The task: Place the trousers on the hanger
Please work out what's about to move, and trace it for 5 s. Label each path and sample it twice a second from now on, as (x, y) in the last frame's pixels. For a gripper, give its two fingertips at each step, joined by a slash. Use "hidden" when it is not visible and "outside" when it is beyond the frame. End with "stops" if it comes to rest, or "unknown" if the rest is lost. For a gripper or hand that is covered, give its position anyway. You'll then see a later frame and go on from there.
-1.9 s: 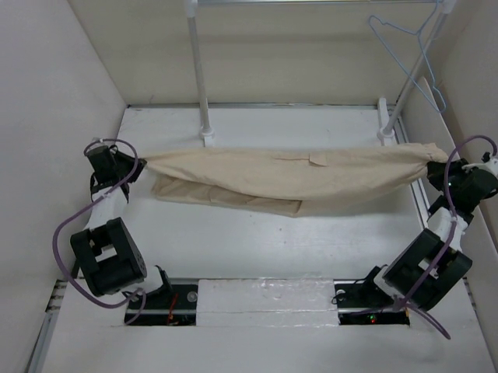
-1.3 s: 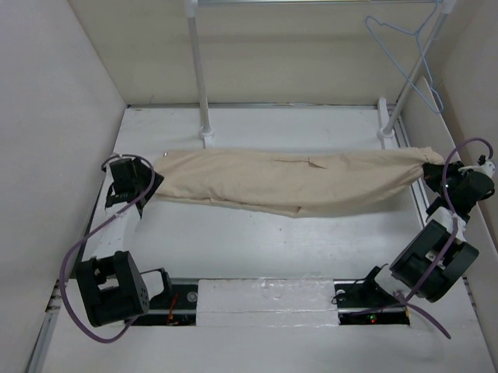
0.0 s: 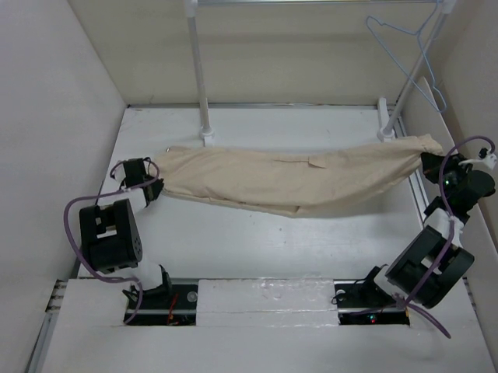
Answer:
beige trousers: (294, 179) (278, 150) (264, 131) (263, 172) (263, 191) (262, 192) (261, 191) (264, 189) (303, 189) (289, 191) (268, 195)
robot's left gripper: (160, 187)/(161, 185) (103, 128)/(104, 126) (101, 119)/(101, 116) (123, 194)/(124, 192) (100, 207)/(108, 183) (213, 161)/(233, 151) (253, 193)/(274, 189) (248, 197)/(269, 192) (287, 211)/(307, 209) (240, 167)/(258, 159) (169, 161)/(190, 149)
robot's right gripper: (424, 152)/(424, 152) (416, 144)/(416, 144) (411, 130)/(411, 130) (400, 188)/(400, 188) (414, 187)/(425, 202) (408, 194)/(423, 210) (396, 188)/(406, 200) (398, 180)/(398, 180) (441, 133)/(441, 133) (358, 109)/(358, 109) (233, 120)/(233, 120)

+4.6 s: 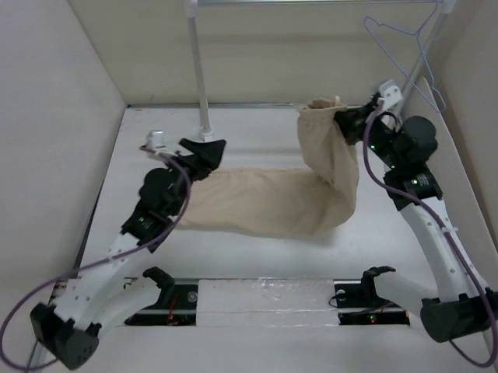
beige trousers: (283, 190) (264, 196) (246, 201) (240, 202) (240, 202) (241, 202) (242, 202) (242, 203) (243, 204) (241, 204) (238, 204)
robot's left gripper: (212, 152)/(227, 142) (161, 156)/(182, 144) (150, 147)/(176, 133) (155, 186)/(176, 168) (139, 191)/(154, 167) (164, 196)/(170, 185) (162, 167)/(164, 165) (160, 209)/(170, 190) (163, 170)/(178, 155) (200, 209)/(214, 195) (180, 189)/(195, 173)
robot's right gripper: (333, 110)/(333, 110) (216, 128)/(216, 128) (195, 186)/(207, 175) (239, 175)/(248, 166) (203, 213)/(207, 200) (208, 206)/(208, 206) (211, 198)/(211, 198) (221, 228)/(223, 223) (261, 174)/(261, 174) (304, 178)/(304, 178) (296, 180)/(306, 174)

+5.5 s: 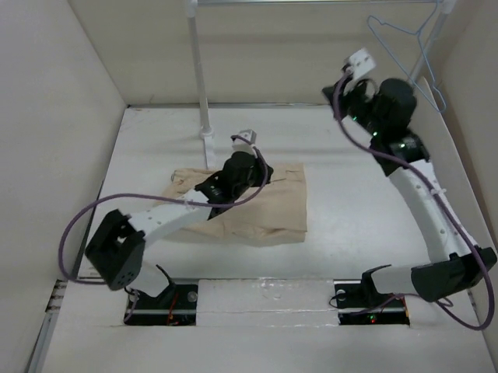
light blue wire hanger: (412, 54) (412, 54) (410, 55) (410, 55) (411, 53) (391, 80) (358, 129) (337, 159) (333, 170) (333, 178) (340, 182)
robot's left gripper: (270, 169)/(272, 169) (270, 200)/(272, 200) (254, 198)/(256, 197) (267, 190)/(270, 190) (265, 191)/(270, 191) (266, 186)/(275, 187) (302, 163)/(312, 165) (328, 168)/(339, 170) (323, 169)/(333, 171) (332, 155)/(344, 158) (336, 155)/(347, 157)
robot's right gripper: (326, 88)/(326, 88) (408, 73)/(428, 70) (410, 66)/(435, 61) (413, 63)/(421, 61) (416, 59)/(416, 59) (422, 56)/(422, 56) (358, 141)/(358, 141) (338, 168)/(338, 168) (340, 181)/(340, 181) (335, 183)/(335, 183) (341, 187)/(341, 187)

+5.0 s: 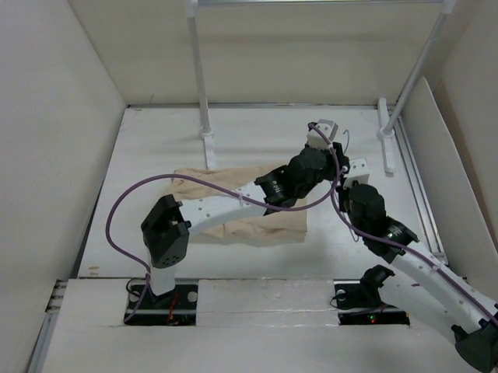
light blue wire hanger: (340, 182) (339, 182) (339, 182) (337, 185) (328, 191) (330, 191) (325, 194) (307, 206) (306, 206) (306, 206) (300, 205)
robot's left gripper: (336, 155)/(347, 157) (337, 154)/(347, 157) (330, 158)/(341, 162) (333, 158)/(336, 159) (323, 174)/(326, 175) (321, 174)/(324, 175) (322, 159)/(324, 161) (311, 179)/(313, 181) (309, 183)/(310, 186) (308, 185)/(309, 187) (304, 184)/(306, 186)
robot's right gripper: (341, 187)/(341, 187) (341, 187)/(341, 187) (337, 182)/(337, 182) (335, 188)/(335, 188) (330, 199)/(341, 194) (330, 199)/(333, 197) (344, 189)/(346, 188) (320, 197)/(328, 193) (306, 199)/(315, 194) (297, 200)/(303, 197) (303, 200)/(303, 200)

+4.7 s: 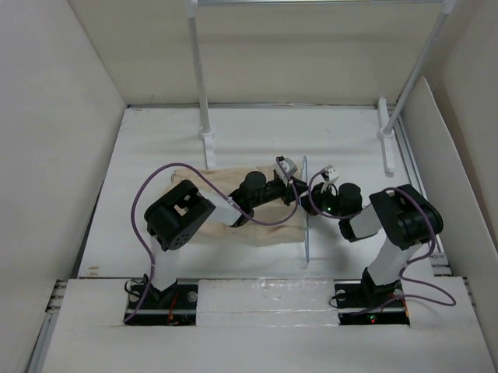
beige trousers: (237, 204) (253, 204) (266, 205) (269, 205) (270, 205) (269, 200) (271, 183) (280, 183) (288, 187) (291, 186) (307, 168)
light blue wire hanger: (306, 206) (295, 204) (280, 202) (272, 201) (269, 200) (270, 189) (278, 154) (285, 144) (290, 146) (293, 145) (303, 127)
robot's left gripper: (307, 185)/(309, 187) (298, 179)/(300, 182) (280, 177)/(282, 179) (273, 176)/(275, 178) (270, 176)/(272, 178) (276, 161)/(278, 163) (289, 125)/(291, 127) (300, 117)/(302, 118) (297, 114)/(300, 115) (295, 120)/(298, 121) (291, 113)/(293, 113)
robot's right gripper: (296, 199)/(296, 199) (313, 186)/(313, 186) (335, 193)/(335, 193) (337, 197)/(337, 197) (338, 198)/(338, 198) (334, 187)/(346, 183) (314, 166)/(323, 156) (279, 158)/(290, 146) (266, 157)/(275, 150) (254, 156)/(255, 155) (270, 158)/(270, 158)

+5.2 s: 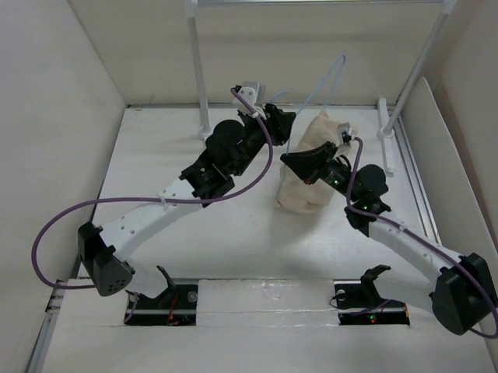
beige trousers: (313, 162) (305, 152) (310, 121) (306, 96) (302, 90) (311, 97) (326, 98) (323, 115) (337, 111) (337, 109) (321, 110)
light blue wire hanger: (307, 121) (310, 114) (320, 74) (331, 41) (328, 41) (331, 47) (338, 48) (339, 55) (345, 56) (345, 56) (338, 57)
robot's left gripper: (282, 110)/(293, 112) (276, 108)/(294, 112) (251, 110)/(272, 116) (255, 118)/(275, 123) (254, 117)/(274, 121) (255, 118)/(275, 122) (258, 118)/(276, 122) (268, 89)/(271, 90) (285, 94)/(295, 96) (293, 91)/(303, 93) (303, 86)/(319, 89)
robot's right gripper: (282, 154)/(282, 154) (288, 144)/(288, 144) (299, 92)/(299, 92) (302, 49)/(302, 49) (303, 43)/(303, 43) (308, 55)/(308, 55) (320, 56)/(318, 61) (322, 62)/(334, 63) (343, 72)/(366, 74) (364, 61)/(395, 59) (371, 121)/(373, 121)

